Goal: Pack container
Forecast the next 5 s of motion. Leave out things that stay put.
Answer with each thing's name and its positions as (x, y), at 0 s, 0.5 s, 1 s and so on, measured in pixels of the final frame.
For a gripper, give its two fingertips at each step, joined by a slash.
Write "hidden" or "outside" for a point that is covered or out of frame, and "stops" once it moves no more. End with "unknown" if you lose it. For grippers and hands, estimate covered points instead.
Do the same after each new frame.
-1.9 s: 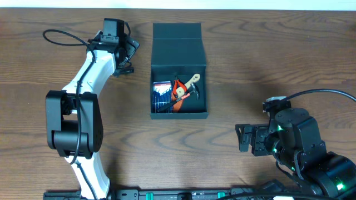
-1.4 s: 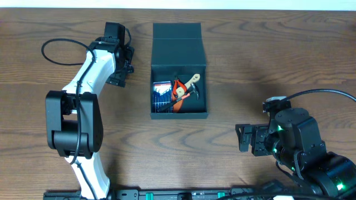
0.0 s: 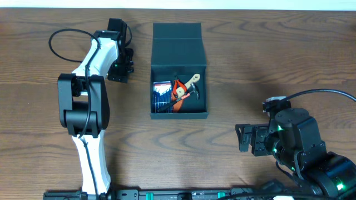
black-handled screwdriver with yellow collar: (121, 69) (121, 69) (121, 69) (121, 70) (121, 71) (121, 72) (121, 74) (127, 68) hidden hidden (181, 91)
left gripper: (120, 81)/(127, 57) (120, 80)/(128, 59) (120, 79)/(129, 61) (120, 77)/(127, 64) (120, 76)/(126, 67) (120, 77)/(126, 68) (120, 78)/(126, 70) (126, 73)/(132, 65) (169, 79)/(175, 74) (179, 87)/(186, 81) (179, 94)/(186, 88)

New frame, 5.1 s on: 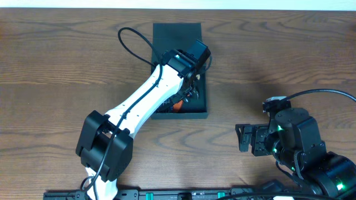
left gripper: (179, 95)/(186, 89) (175, 105)/(191, 87) (158, 98)/(184, 79) (140, 90)/(171, 73) (134, 92)/(152, 72) (127, 94)/(133, 71) (119, 114)/(116, 90) (118, 137)/(112, 117) (118, 156)/(111, 139) stops

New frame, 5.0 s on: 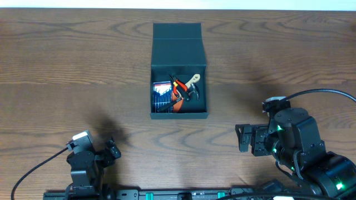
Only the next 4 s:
right gripper: (241, 151)/(238, 126) (243, 153)/(238, 127) (243, 155)/(238, 127) (239, 155)/(235, 128) (236, 155)/(233, 129) stops

